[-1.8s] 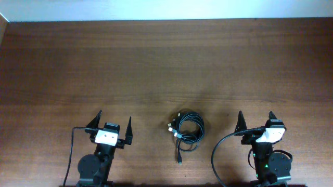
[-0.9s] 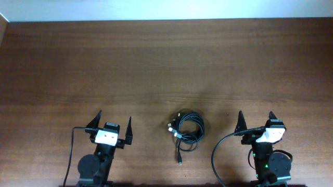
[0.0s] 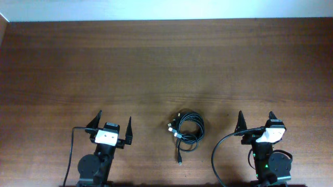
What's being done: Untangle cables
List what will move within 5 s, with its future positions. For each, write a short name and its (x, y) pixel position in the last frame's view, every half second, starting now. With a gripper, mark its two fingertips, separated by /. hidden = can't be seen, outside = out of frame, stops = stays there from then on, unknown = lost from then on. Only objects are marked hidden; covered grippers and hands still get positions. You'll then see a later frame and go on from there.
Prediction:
coiled black cable bundle: (188, 131) (188, 131) (188, 131) (188, 131) (188, 131) (188, 131) (188, 131) (188, 131) (187, 130) (185, 129) (184, 125)
robot's left gripper: (102, 111)/(130, 117) (102, 111)/(130, 117) (104, 111)/(131, 118) (112, 110)/(139, 121) (135, 108)/(157, 123) (157, 122)/(178, 137) (166, 115)/(186, 128) (169, 113)/(188, 125) (168, 112)/(187, 124) (170, 116)/(181, 123) (176, 115)/(179, 117)

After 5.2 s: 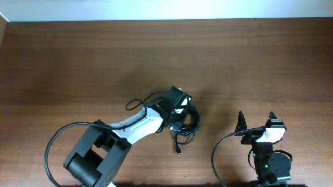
coiled black cable bundle: (184, 123) (183, 113) (187, 110) (192, 109) (198, 106) (201, 101) (205, 105) (210, 108) (211, 109) (209, 109) (202, 110)
robot's left gripper: (178, 116)/(179, 117) (172, 107)/(174, 108) (176, 103)/(177, 104) (184, 107)/(186, 108) (186, 101)/(188, 102) (189, 96)/(190, 97) (197, 101)/(198, 102) (202, 106)/(203, 107) (202, 107)/(204, 108) (201, 108)/(203, 109) (191, 111)/(193, 111)
robot's right gripper: (241, 111)/(269, 112) (241, 111)/(269, 112) (244, 116)/(274, 113) (216, 136)/(235, 122) (204, 131)/(209, 124) (205, 130)/(208, 126) (206, 129)/(208, 126) (206, 128)/(207, 127) (207, 116)/(207, 116) (213, 107)/(213, 107) (215, 105)/(215, 105)

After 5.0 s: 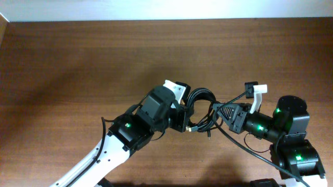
coiled black cable bundle: (202, 110) (193, 107) (190, 108) (196, 114) (199, 114) (201, 112) (203, 111) (209, 111) (214, 115) (210, 103) (212, 110)
robot's left gripper: (191, 111)/(193, 111) (182, 109)/(183, 109) (175, 108)/(176, 108) (189, 110)/(191, 110) (194, 107)/(195, 108) (196, 103)/(196, 104) (197, 103)/(198, 104) (205, 103)/(205, 105) (211, 109)/(211, 111) (203, 96)/(204, 97) (208, 107)/(209, 108)
robot's right gripper: (215, 105)/(215, 105) (210, 113)/(210, 113) (207, 120)/(210, 117) (207, 119)/(210, 116) (224, 106)/(228, 105) (222, 112)/(225, 108) (222, 112)/(224, 108) (222, 112)/(224, 108) (221, 108)/(225, 107) (219, 116)/(223, 113) (219, 118)/(221, 112)

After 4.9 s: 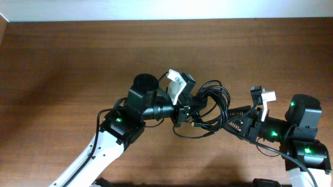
coiled black cable bundle: (210, 108) (217, 116) (220, 118) (219, 125) (217, 128) (211, 113) (219, 115) (225, 113) (234, 112) (235, 110) (225, 125)
robot's left gripper: (205, 103)/(206, 104) (214, 113)/(215, 114) (216, 116)/(216, 118) (215, 123)/(216, 124) (214, 129)/(214, 130) (202, 106)/(203, 108) (213, 113)/(213, 115) (221, 109)/(221, 111) (228, 104)/(228, 106) (228, 101)/(229, 102) (219, 114)/(220, 116)
robot's right gripper: (219, 118)/(221, 113) (221, 114)/(221, 113) (226, 108)/(226, 108) (234, 101)/(237, 101) (233, 95)/(252, 91) (225, 108)/(237, 107) (226, 108)/(226, 118) (226, 109)/(226, 118) (227, 110)/(227, 115) (228, 112)/(228, 112) (248, 120)/(248, 120)

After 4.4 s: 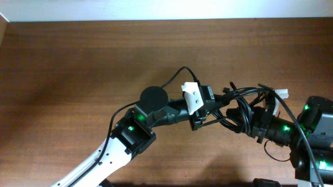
coiled black cable bundle: (237, 108) (227, 122) (217, 136) (209, 150) (207, 162) (204, 148) (204, 126) (209, 116) (218, 116) (222, 111) (229, 95)
robot's left gripper: (228, 100)/(228, 102) (223, 110)/(223, 112) (207, 130)/(207, 132) (198, 150)/(198, 151) (199, 163)/(199, 164) (202, 145)/(202, 146) (192, 113)/(192, 114) (199, 113)/(200, 114) (209, 112)/(210, 113) (202, 98)/(210, 118) (188, 100)/(198, 115)
robot's right gripper: (227, 112)/(227, 112) (243, 117)/(243, 117) (257, 123)/(257, 123) (264, 119)/(264, 119) (267, 114)/(271, 117) (254, 112)/(271, 125) (225, 119)/(238, 117) (220, 127)/(227, 117) (221, 126)/(225, 118) (225, 119)/(225, 119) (231, 99)/(232, 99)

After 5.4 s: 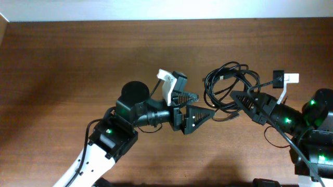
coiled black cable bundle: (230, 89) (221, 93) (213, 96) (215, 110) (221, 111) (216, 107) (211, 103) (210, 105) (220, 120) (208, 117) (201, 115)
robot's left gripper: (199, 97)/(214, 113) (217, 94)/(220, 96) (209, 100)/(210, 100) (205, 113)/(206, 114) (215, 115)/(215, 115) (220, 119)/(220, 119) (202, 106)/(203, 106) (205, 102)/(205, 102) (213, 119)/(213, 119) (194, 104)/(194, 105) (188, 112)/(189, 112)
robot's right gripper: (233, 94)/(233, 94) (231, 96)/(231, 96) (227, 105)/(234, 106) (233, 112)/(243, 108) (233, 116)/(240, 113) (238, 115)/(238, 115) (235, 122)/(235, 122) (228, 125)/(241, 119) (240, 112)/(255, 112) (244, 115)/(260, 117) (239, 103)/(253, 102)

